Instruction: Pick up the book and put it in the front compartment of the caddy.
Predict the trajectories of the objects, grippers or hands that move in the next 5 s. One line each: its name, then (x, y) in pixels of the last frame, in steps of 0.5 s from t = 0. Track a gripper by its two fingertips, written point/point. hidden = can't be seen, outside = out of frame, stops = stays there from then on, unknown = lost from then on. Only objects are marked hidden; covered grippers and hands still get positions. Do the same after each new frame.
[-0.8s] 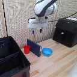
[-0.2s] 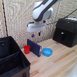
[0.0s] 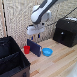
dark blue book: (34, 48) (34, 48) (34, 48) (34, 48) (34, 47) (33, 42) (34, 35) (36, 27) (34, 27) (31, 28) (28, 27)
gripper: (39, 37)/(33, 39) (37, 41)/(32, 43) (36, 45)/(32, 47) (36, 45)/(32, 47) (35, 46)/(34, 46) (34, 42)/(33, 43) (34, 34)/(32, 34) (37, 25)/(35, 25) (36, 23)/(34, 23) (34, 24)/(32, 24) (30, 24)/(28, 24)

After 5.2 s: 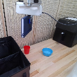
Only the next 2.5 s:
dark blue book: (27, 26) (22, 26) (18, 31) (13, 40) (9, 49) (6, 55)
gripper: (29, 23)/(27, 23) (25, 23)/(23, 23) (21, 27)/(19, 26) (17, 33)/(15, 33) (11, 43)/(9, 42) (6, 52)/(5, 51)

